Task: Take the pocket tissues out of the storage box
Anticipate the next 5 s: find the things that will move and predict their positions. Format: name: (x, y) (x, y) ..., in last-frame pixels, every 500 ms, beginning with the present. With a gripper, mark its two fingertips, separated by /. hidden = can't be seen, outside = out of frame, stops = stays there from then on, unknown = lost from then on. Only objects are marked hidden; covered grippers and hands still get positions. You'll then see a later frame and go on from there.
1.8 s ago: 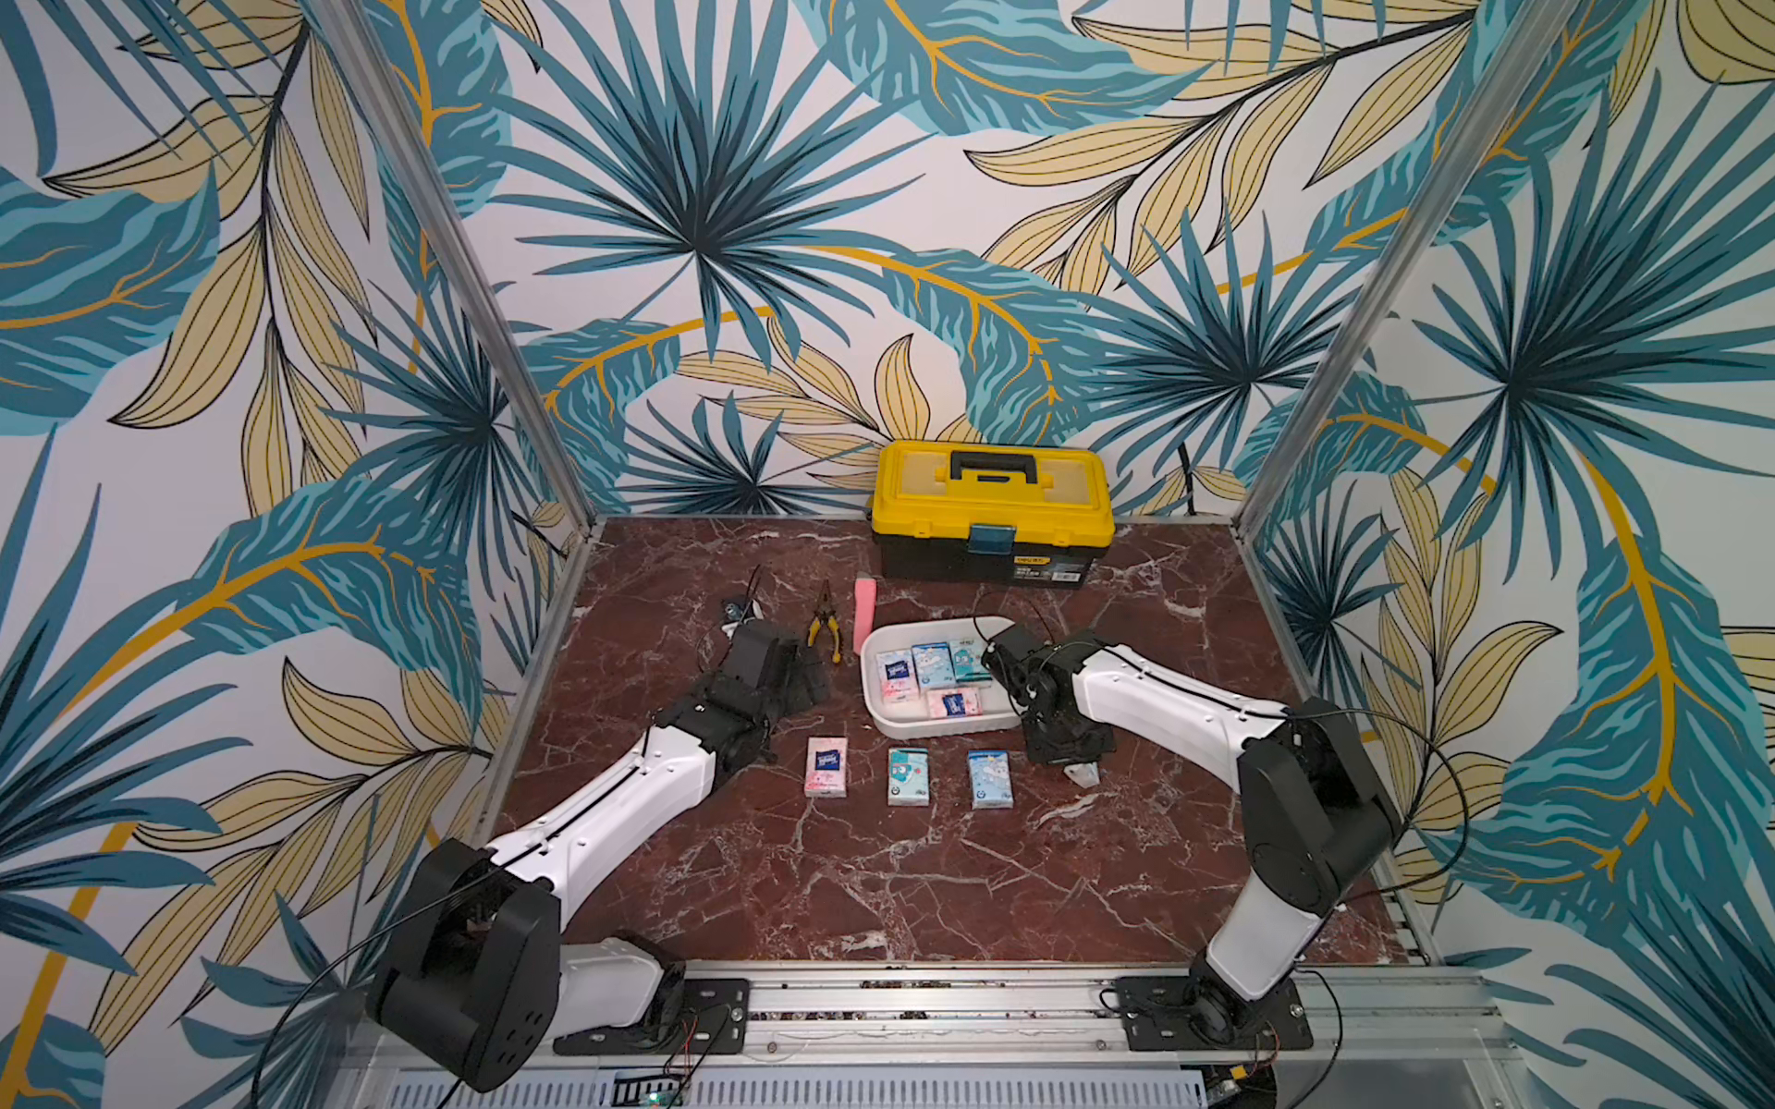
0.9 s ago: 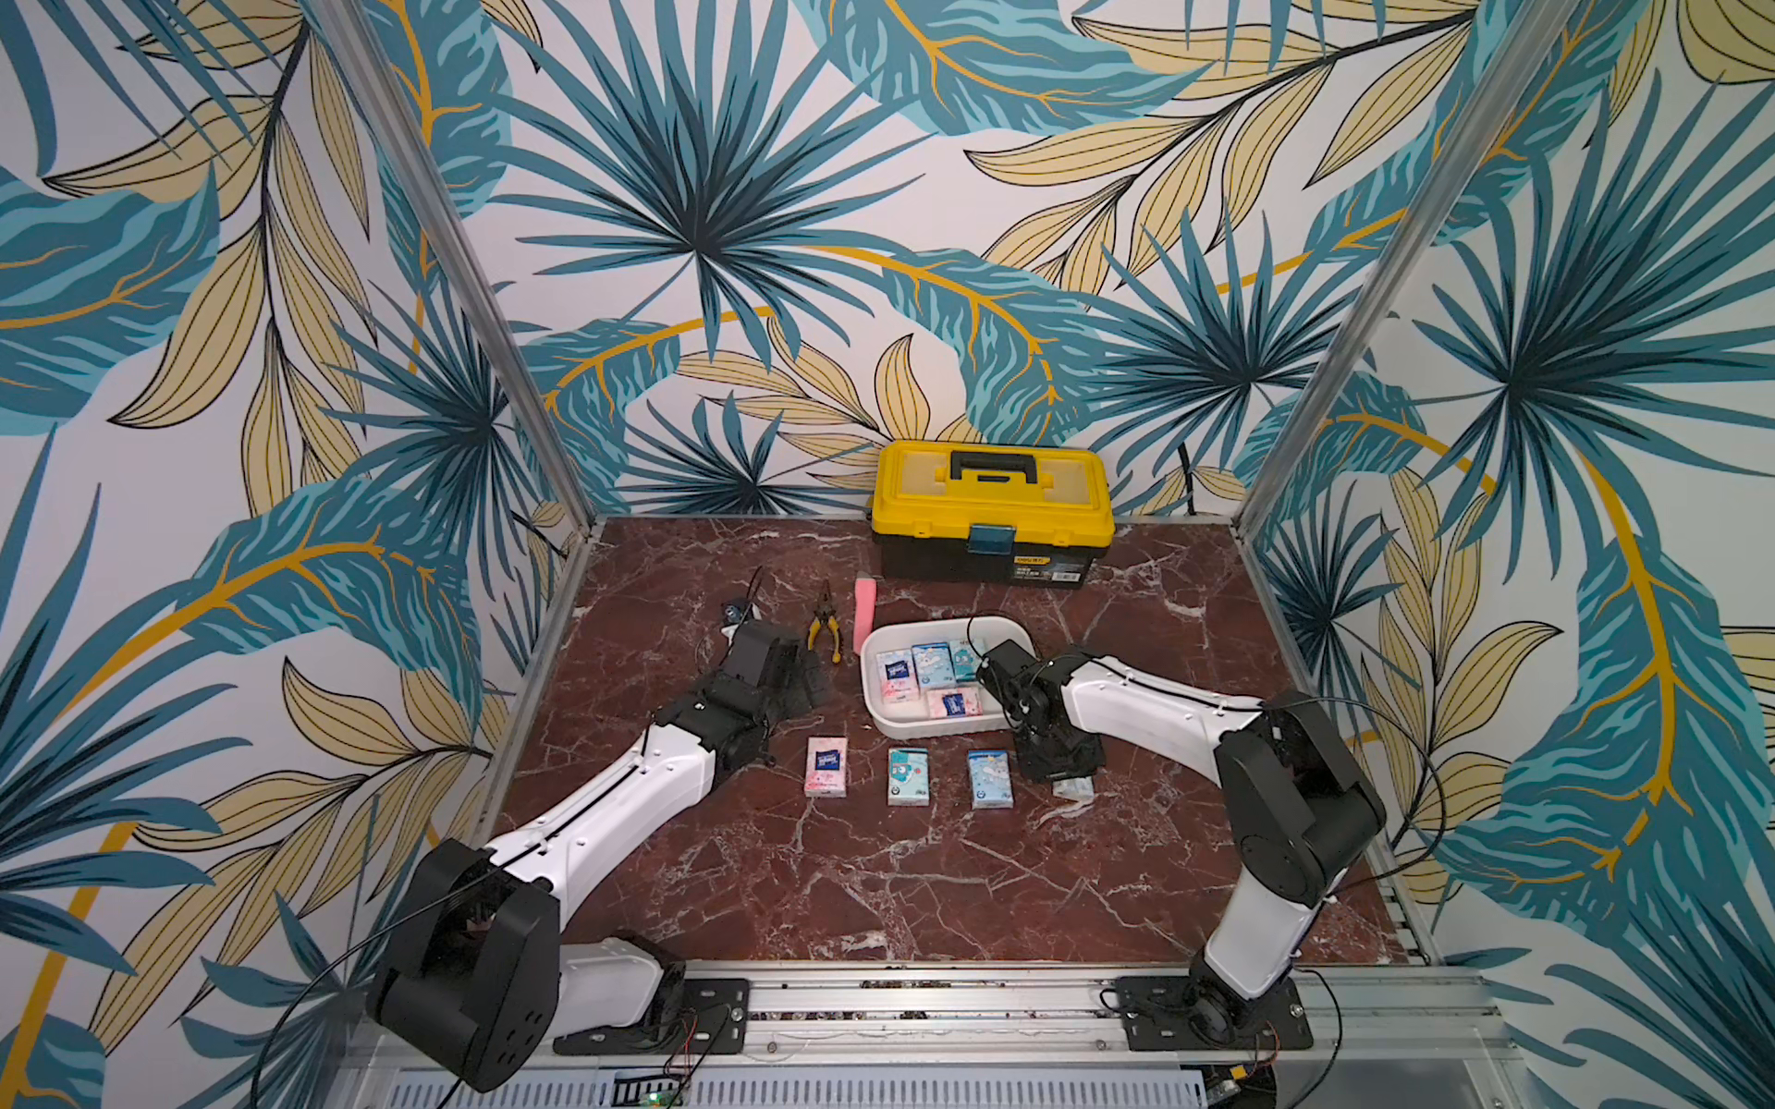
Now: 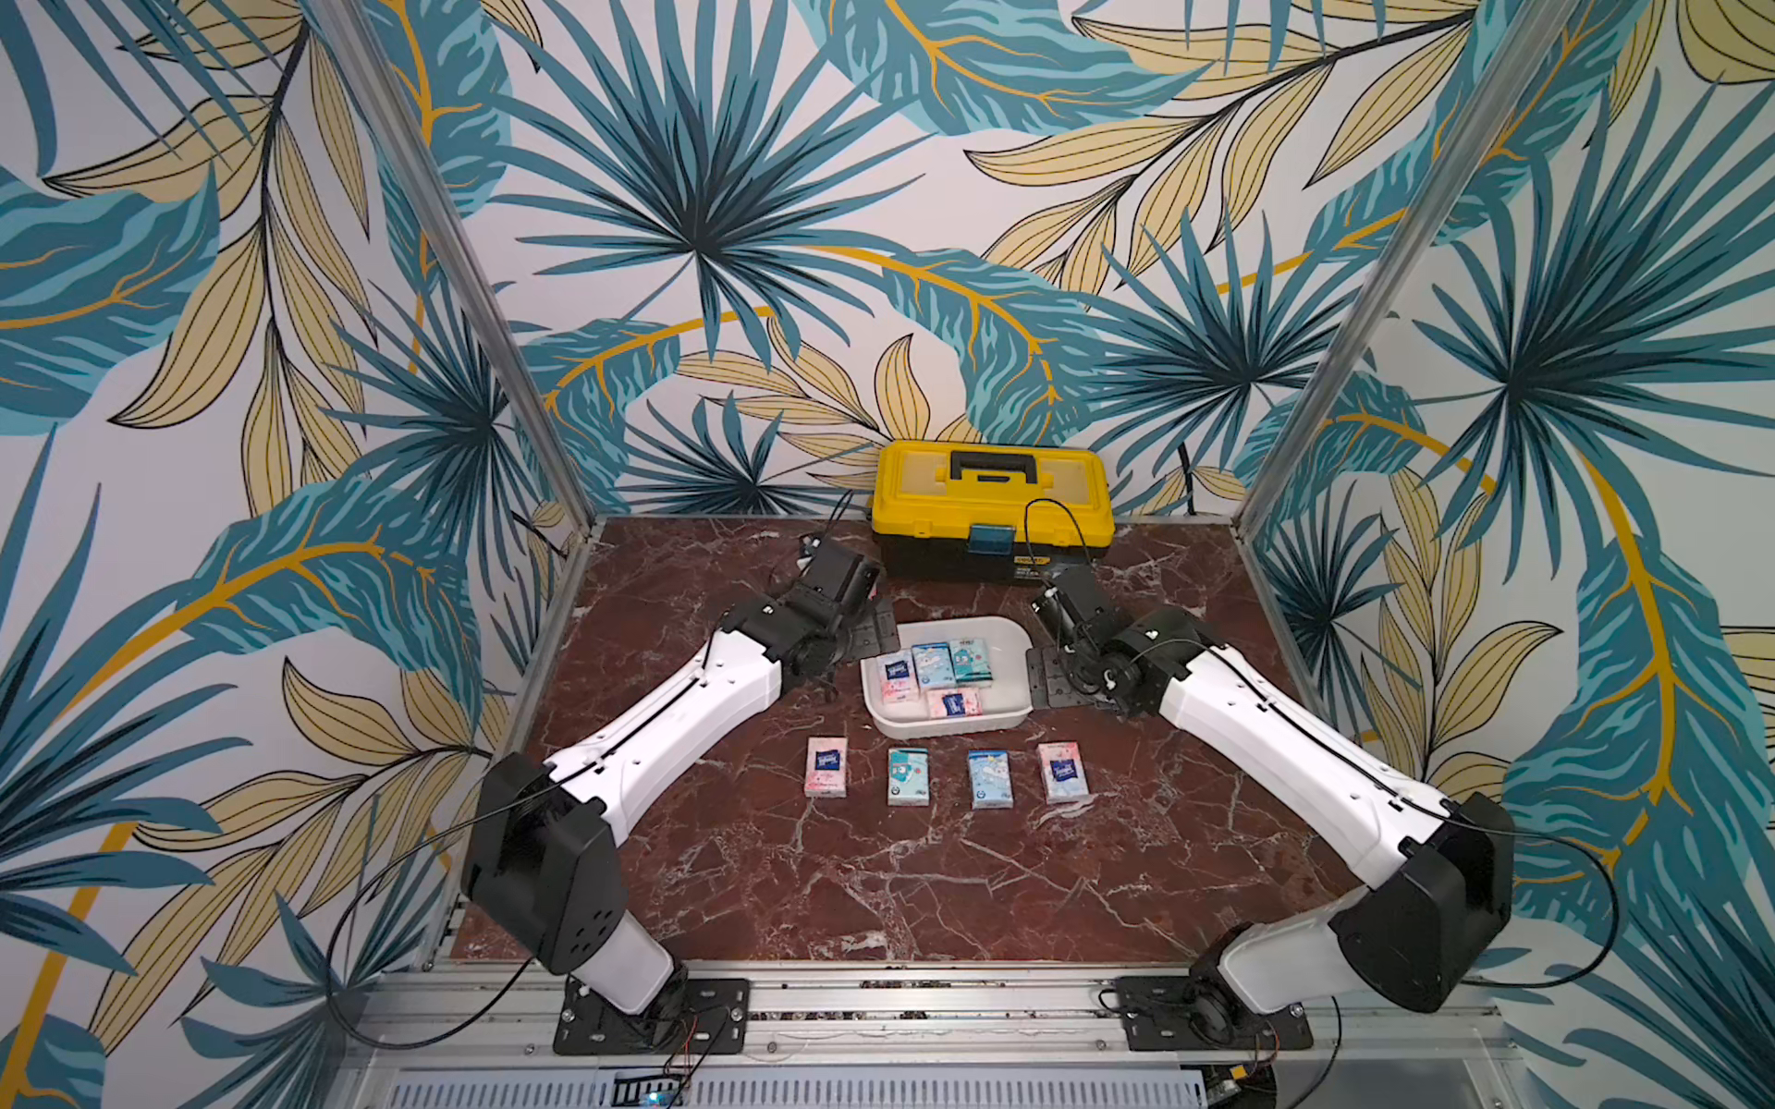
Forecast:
pink tissue pack: (896, 676) (896, 676) (896, 676) (896, 675) (894, 674) (893, 671) (878, 674) (850, 719) (821, 804) (818, 853) (822, 855)
robot's left gripper: (813, 639)/(885, 625) (876, 656)/(943, 643) (880, 674)/(931, 666) (875, 683)/(915, 677) (872, 680)/(911, 677) (877, 679)/(908, 678) (874, 639)/(909, 635) (826, 713)/(864, 712) (803, 813)/(842, 813) (801, 862)/(839, 860) (803, 864)/(851, 861)
robot's right gripper: (1045, 678)/(1117, 671) (1085, 668)/(1165, 672) (1096, 671)/(1175, 676) (1100, 669)/(1179, 676) (1095, 671)/(1174, 678) (1095, 669)/(1173, 678) (1087, 666)/(1162, 678) (1072, 656)/(1142, 662) (1052, 649)/(1118, 651) stops

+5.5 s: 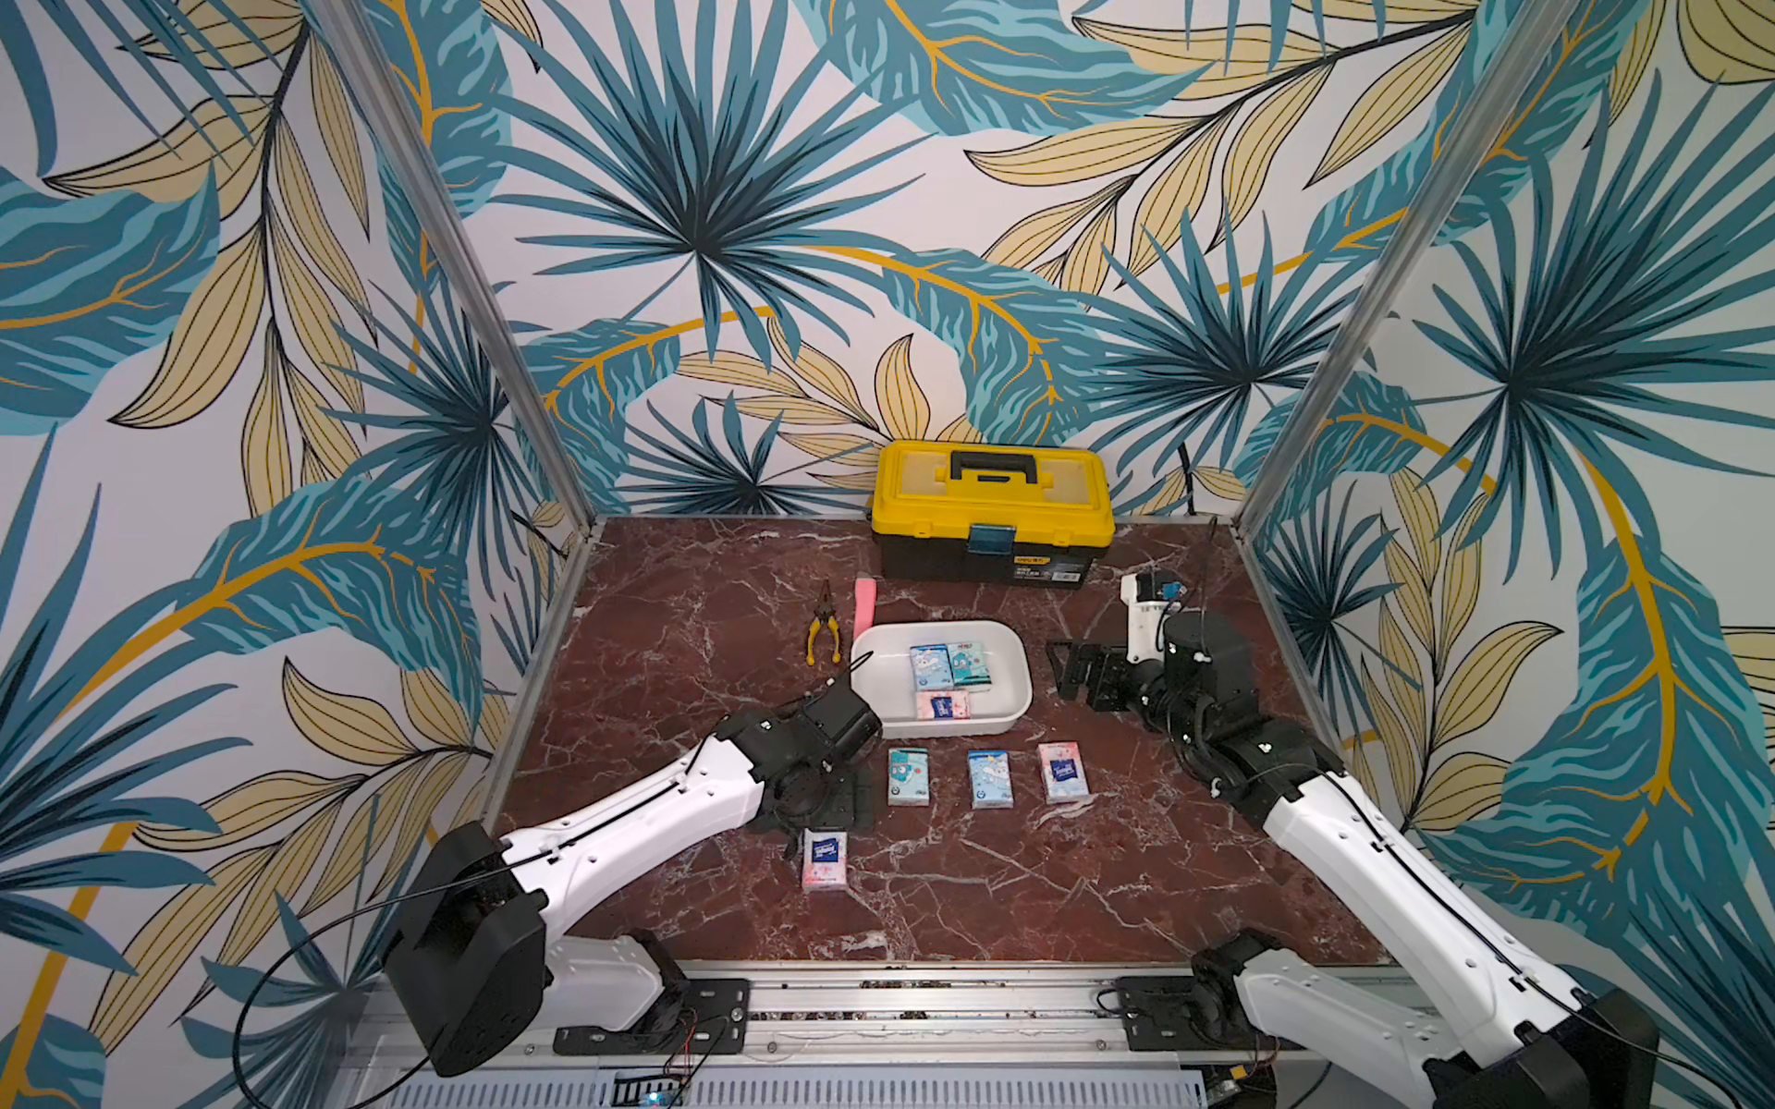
robot's left gripper: (785, 816)/(861, 814) (819, 685)/(895, 676) (875, 658)/(944, 654) (910, 674)/(958, 671) (917, 672)/(955, 670) (914, 673)/(957, 672) (915, 671)/(960, 672) (919, 666)/(961, 667) (922, 667)/(959, 669) (926, 659)/(956, 660) (901, 638)/(935, 636)
robot's right gripper: (1048, 645)/(1114, 647) (1059, 641)/(1125, 645) (1075, 660)/(1141, 657) (1071, 683)/(1133, 671) (1071, 684)/(1133, 671) (1066, 684)/(1129, 672) stops

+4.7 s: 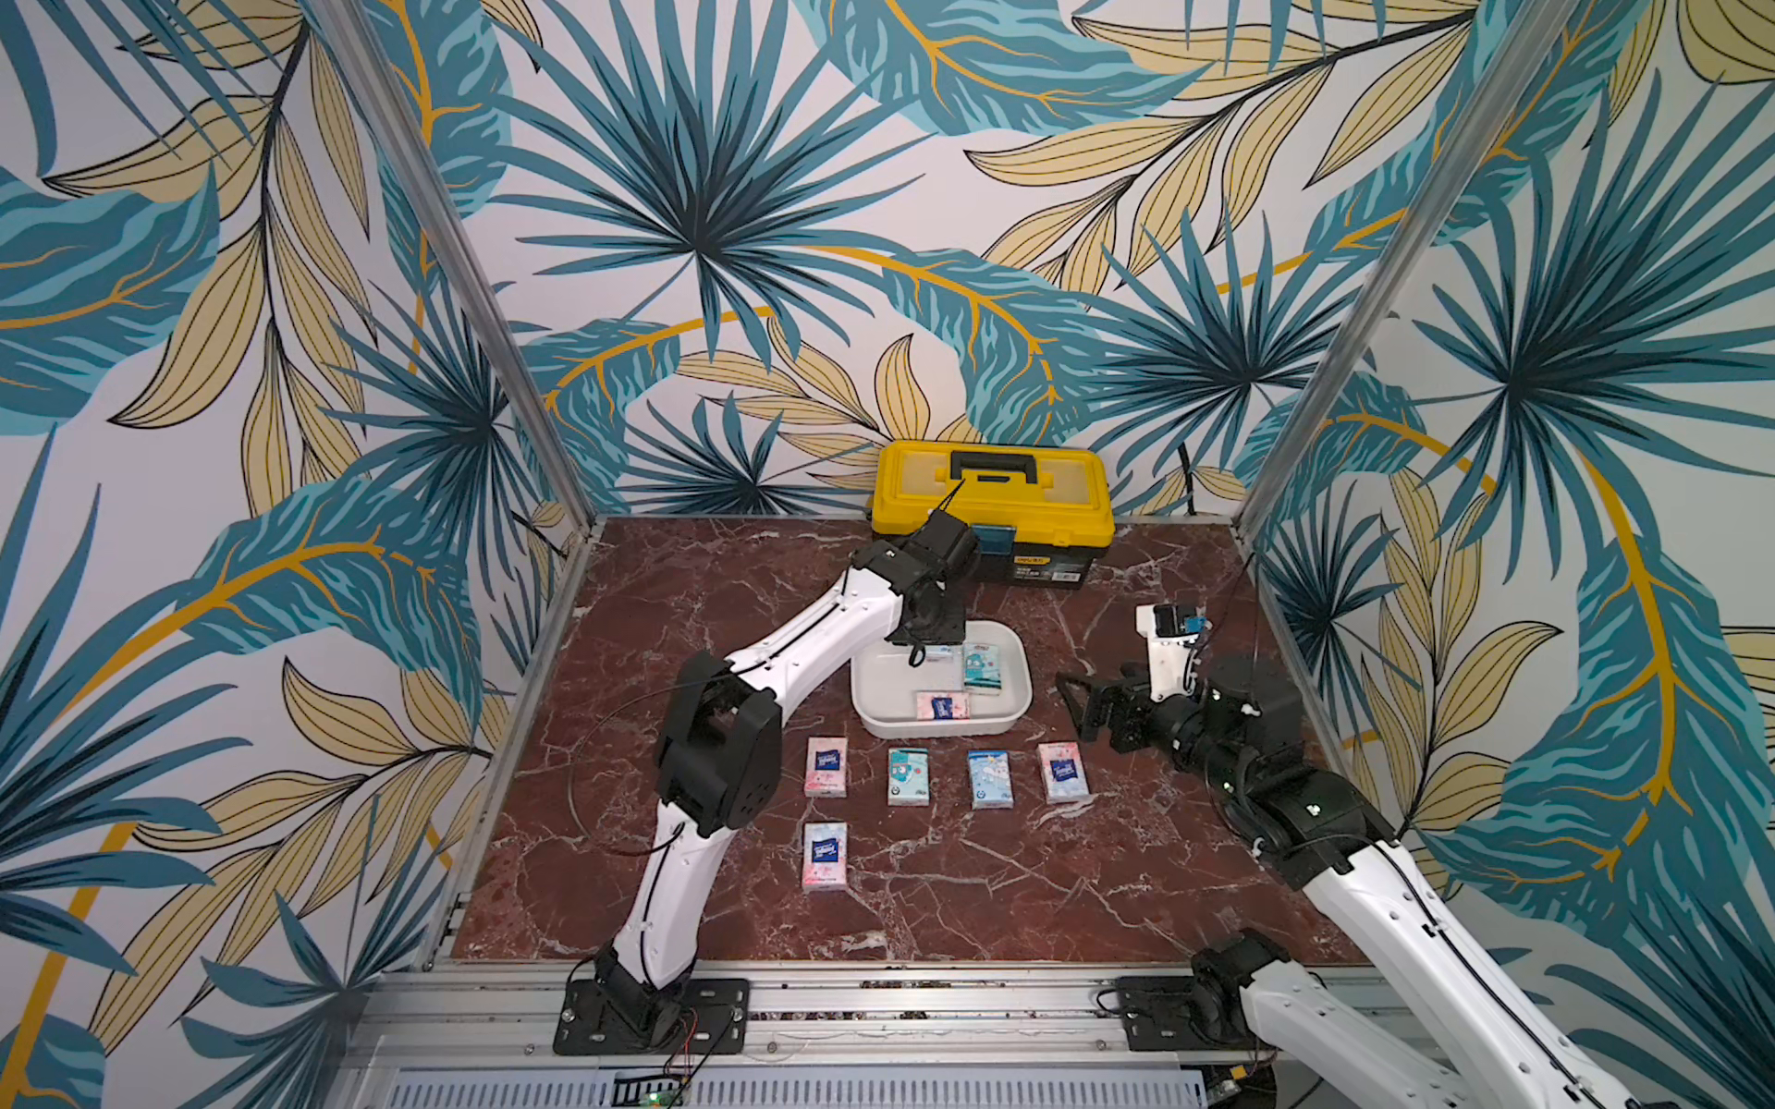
light blue tissue pack: (935, 638) (913, 690) (907, 793) (907, 839) (909, 856) stops
robot's left gripper: (922, 632)/(954, 632) (898, 683)/(933, 682) (891, 785)/(927, 784) (891, 826)/(927, 824) (892, 850)/(926, 848) (886, 858)/(933, 856) (864, 841)/(937, 840) (861, 746)/(939, 754) (802, 673)/(879, 670) (780, 634)/(852, 630) (801, 622)/(869, 626)
robot's right gripper: (1057, 677)/(1120, 667) (1051, 677)/(1112, 672) (1053, 689)/(1115, 685) (1063, 706)/(1123, 702) (1066, 716)/(1126, 713) (1065, 718)/(1126, 714) (1073, 711)/(1138, 709) (1071, 678)/(1138, 683) (1055, 657)/(1122, 672) (1008, 631)/(1076, 647) (970, 612)/(1034, 626)

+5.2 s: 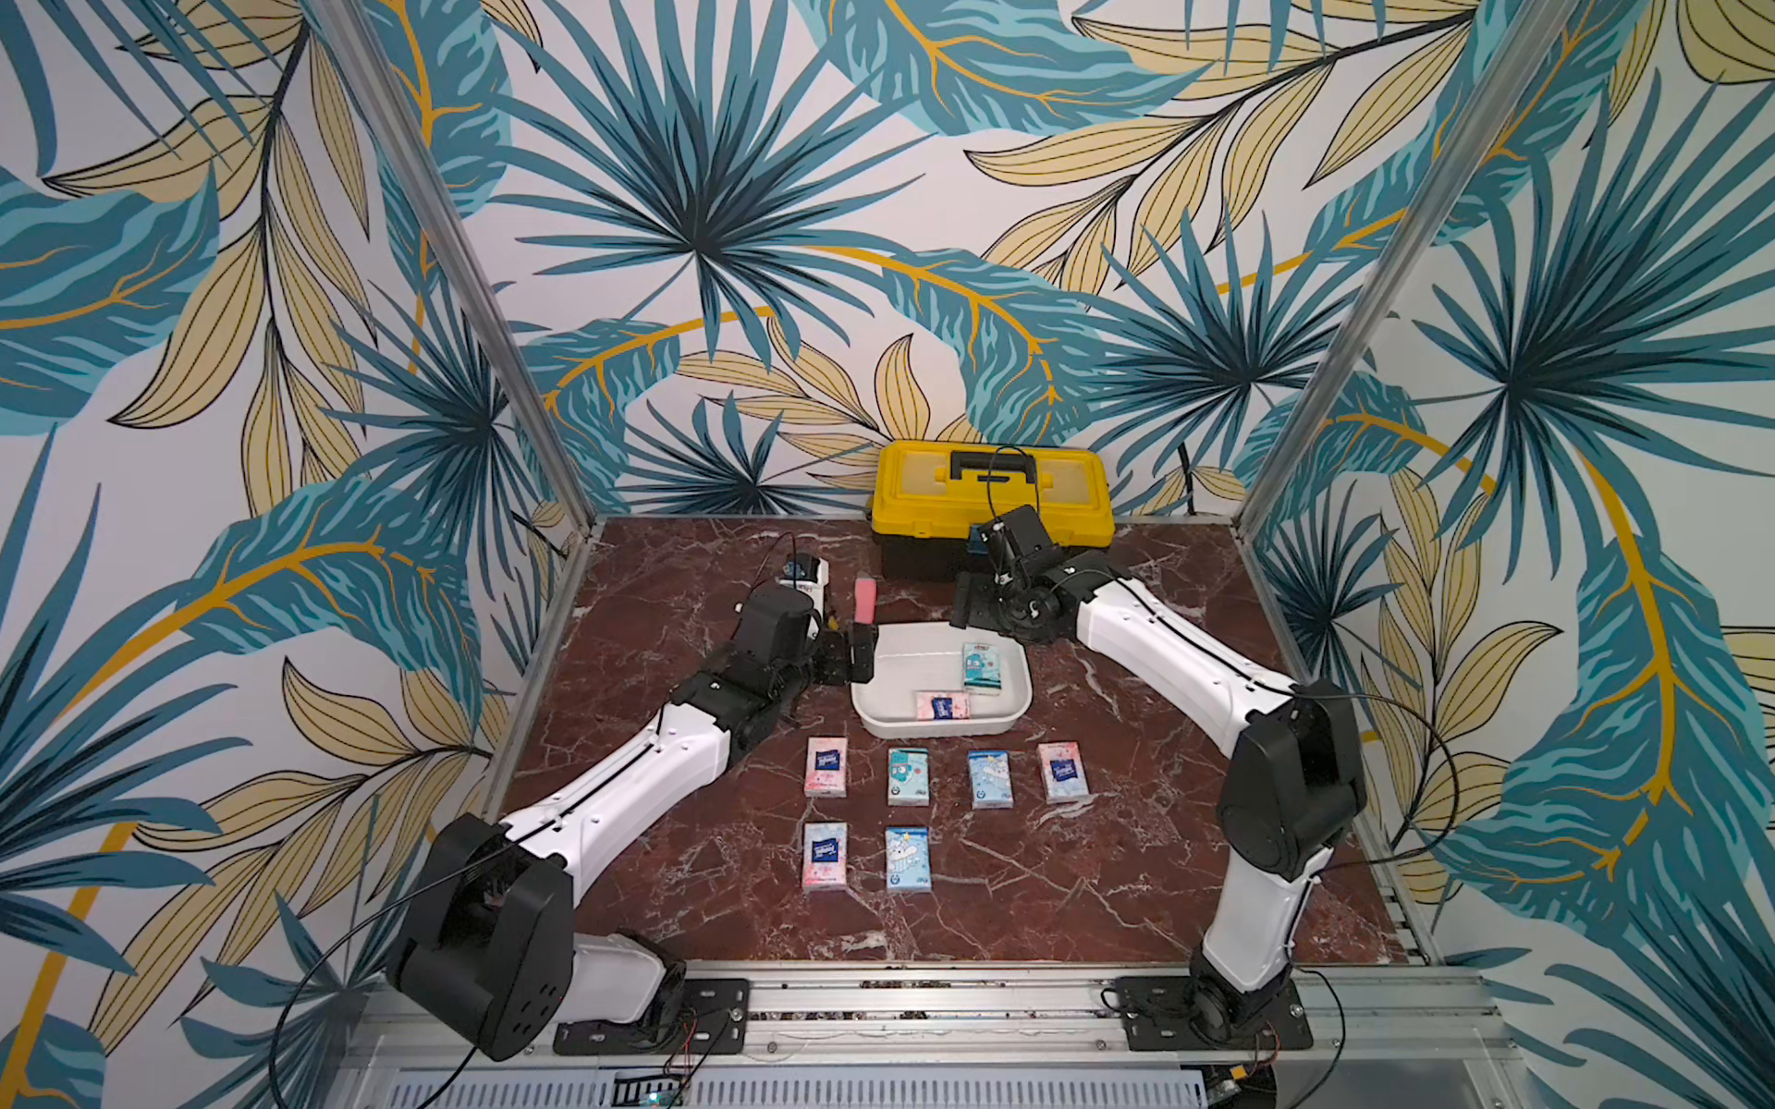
teal tissue pack: (979, 665) (979, 665) (979, 665) (978, 665) (973, 661) (974, 658) (980, 691) (992, 778) (998, 831) (1001, 855) (998, 859)
robot's right gripper: (956, 608)/(1015, 620) (954, 638)/(1007, 647) (954, 655)/(1004, 663) (955, 666)/(997, 671) (958, 663)/(989, 667) (954, 644)/(986, 648) (960, 680)/(996, 682) (966, 772)/(1004, 772) (980, 825)/(1019, 826) (976, 850)/(1014, 850) (976, 859)/(1019, 859)

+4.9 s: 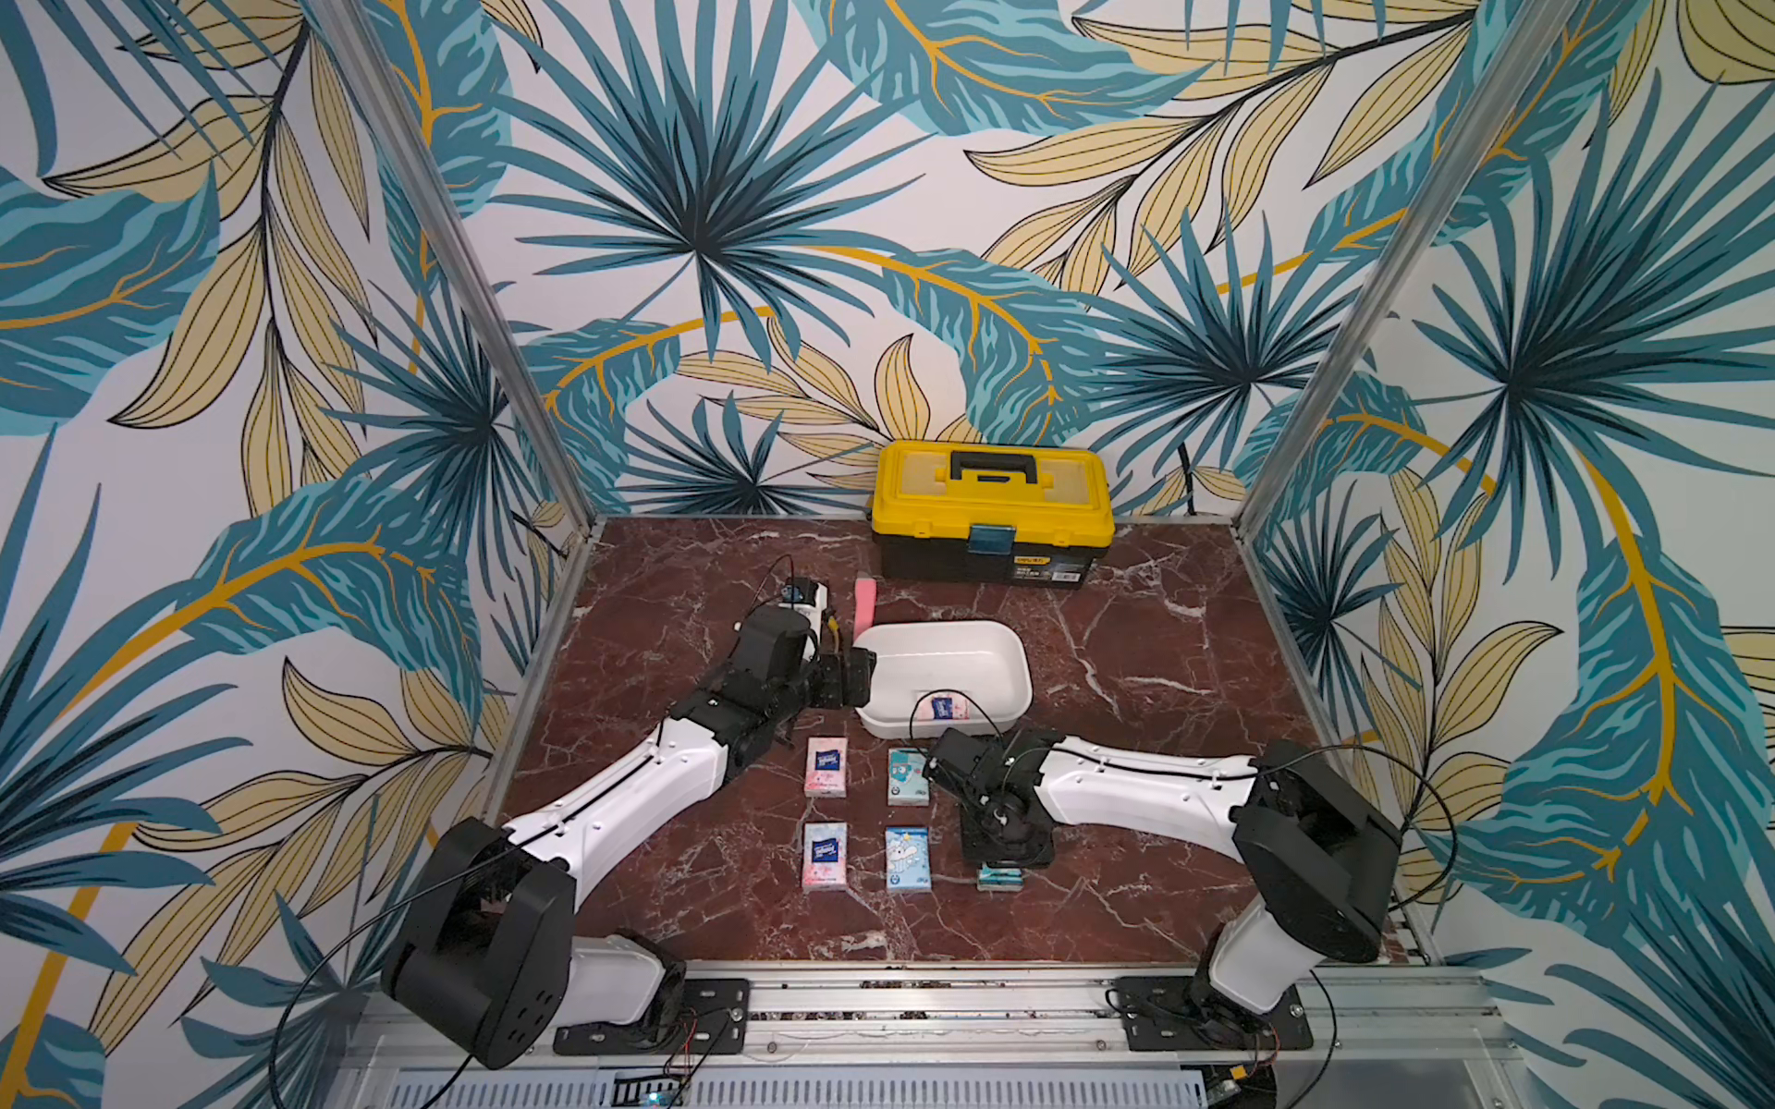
pink tissue pack: (943, 707) (943, 707) (943, 707) (943, 707) (943, 706) (943, 704) (956, 686) (959, 680) stops
robot's left gripper: (808, 653)/(873, 658) (807, 653)/(873, 658) (799, 643)/(866, 647) (784, 644)/(852, 648) (766, 647)/(835, 646) (759, 660)/(827, 655) stops
robot's right gripper: (976, 858)/(1017, 858) (970, 857)/(1026, 855) (952, 783)/(1019, 766) (961, 701)/(1010, 665) (941, 695)/(970, 657) (937, 715)/(959, 680) (948, 685)/(972, 655) (946, 684)/(977, 643) (946, 695)/(973, 648) stops

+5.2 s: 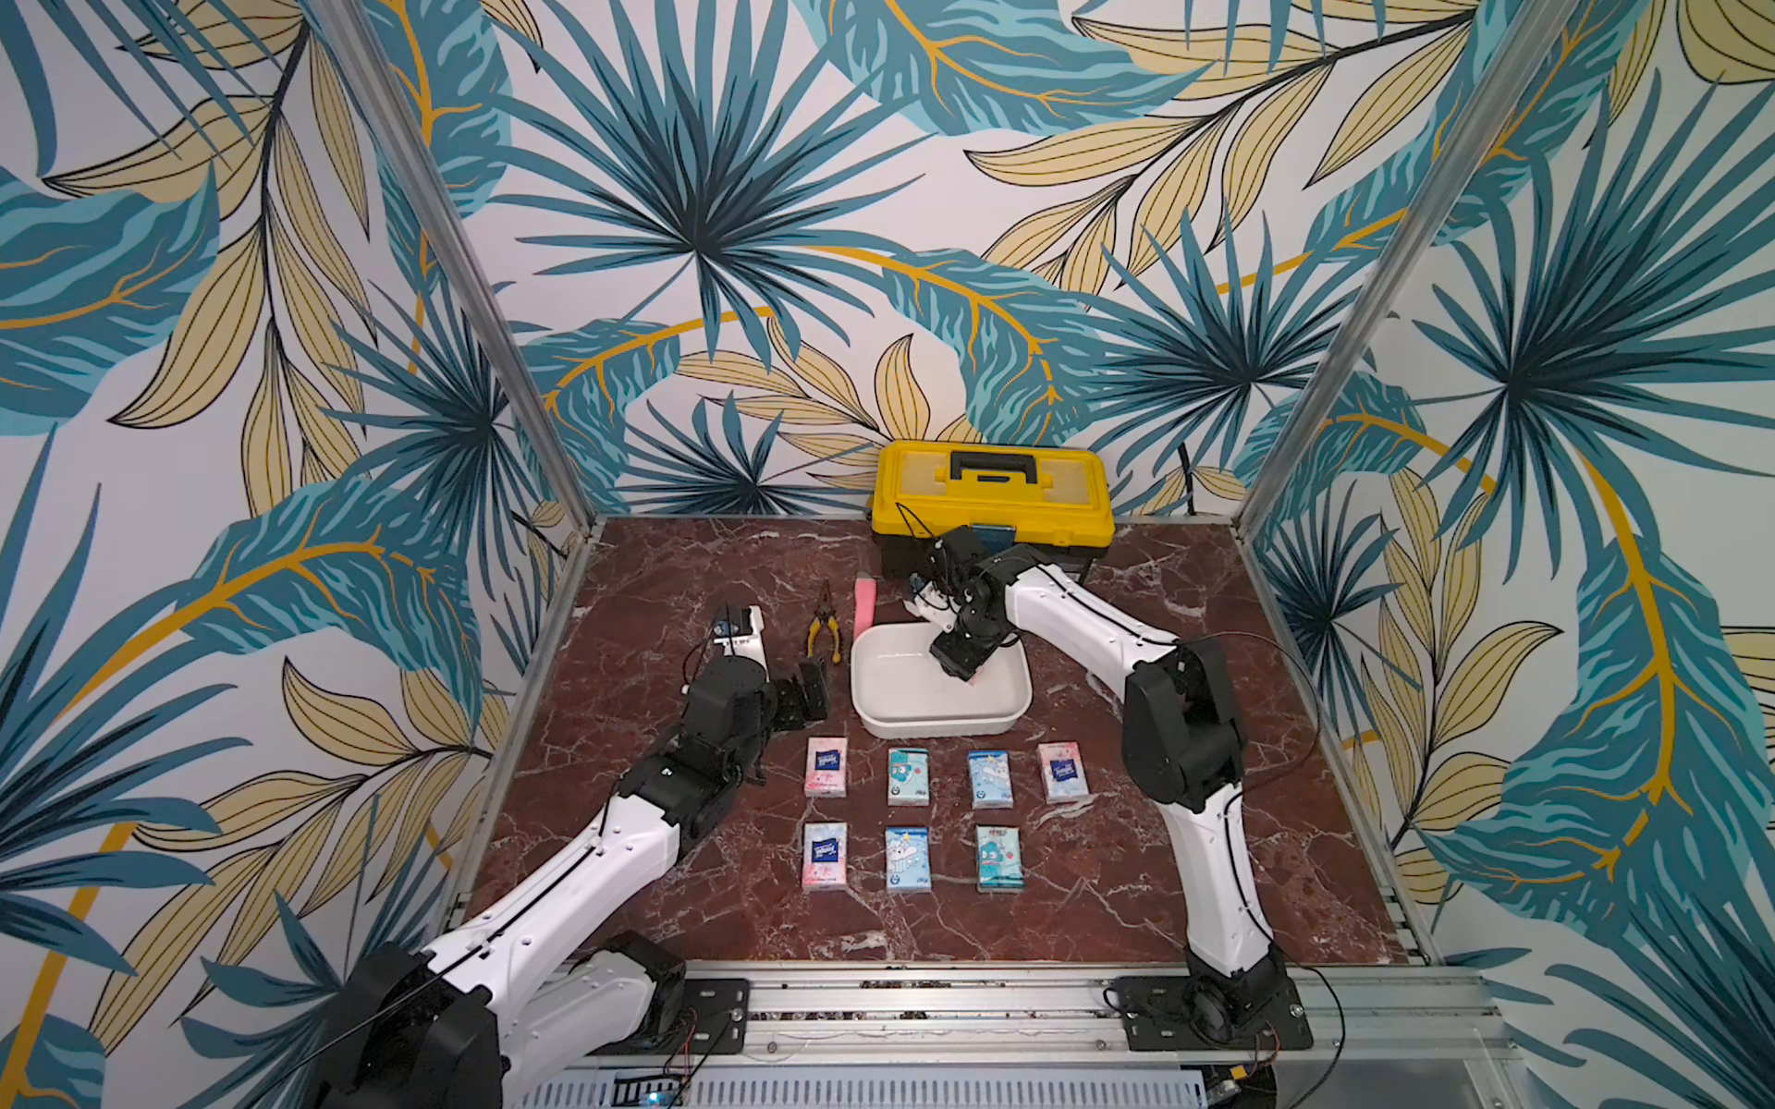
pink tissue pack: (954, 663) (993, 657) (1057, 732) (1080, 826) (1086, 852) stops
robot's left gripper: (753, 666)/(822, 659) (760, 661)/(830, 662) (766, 655)/(836, 659) (772, 653)/(841, 658) (772, 653)/(841, 658) (772, 654)/(841, 659) (771, 656)/(840, 659) (762, 640)/(833, 641) (735, 605)/(809, 598) (731, 605)/(804, 595) (716, 626)/(789, 614)
robot's right gripper: (947, 671)/(970, 647) (976, 658)/(1010, 642) (1033, 724)/(1072, 717) (1055, 823)/(1096, 818) (1058, 843)/(1100, 841) (1057, 852)/(1099, 852) (1051, 848)/(1106, 850) (1046, 780)/(1123, 780) (1098, 701)/(1182, 695) (1145, 662)/(1230, 664) (1142, 679)/(1217, 687)

